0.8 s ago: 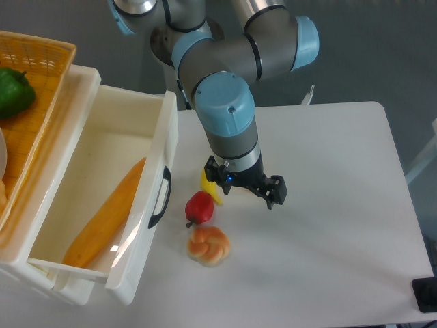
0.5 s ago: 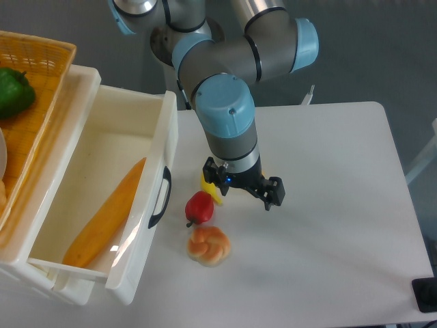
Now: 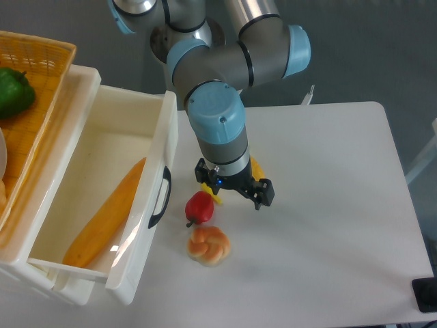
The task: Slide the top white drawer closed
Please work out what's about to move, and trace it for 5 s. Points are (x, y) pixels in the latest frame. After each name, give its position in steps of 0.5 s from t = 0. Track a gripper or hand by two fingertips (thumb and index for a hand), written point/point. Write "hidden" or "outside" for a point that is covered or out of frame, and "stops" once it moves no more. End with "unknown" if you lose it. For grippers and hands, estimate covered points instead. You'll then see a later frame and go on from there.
white drawer with black handle: (109, 191) (109, 191) (109, 191) (109, 191) (109, 191) (109, 191) (106, 190) (96, 189) (82, 187) (67, 184) (56, 182)
long orange baguette: (106, 214) (106, 214) (106, 214) (106, 214) (106, 214) (106, 214) (103, 214) (91, 214) (76, 212) (59, 209) (49, 207)
gripper: (258, 205)/(219, 192) (248, 207)/(211, 192) (240, 216)/(201, 205) (230, 220)/(190, 212) (226, 221)/(187, 213) (225, 220)/(186, 212) (222, 220)/(183, 211) (214, 220)/(174, 210) (197, 220)/(158, 209) (178, 218)/(140, 205) (168, 219)/(130, 205)

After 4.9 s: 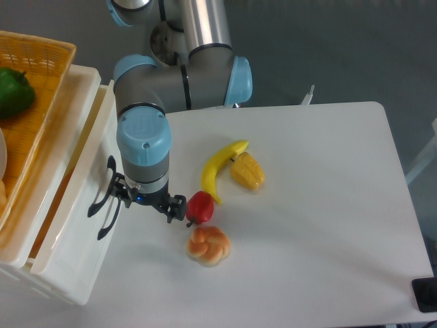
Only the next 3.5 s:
white drawer with black handle: (57, 182) (50, 181) (47, 180) stops
human hand: outside outside outside outside outside outside (123, 271)/(100, 244) (105, 225)/(88, 202)
gripper: (169, 219)/(130, 205) (161, 218)/(123, 204) (158, 219)/(120, 204) (155, 219)/(117, 203) (166, 220)/(128, 206) (217, 223)/(177, 207) (262, 210)/(224, 190) (305, 178)/(269, 155)

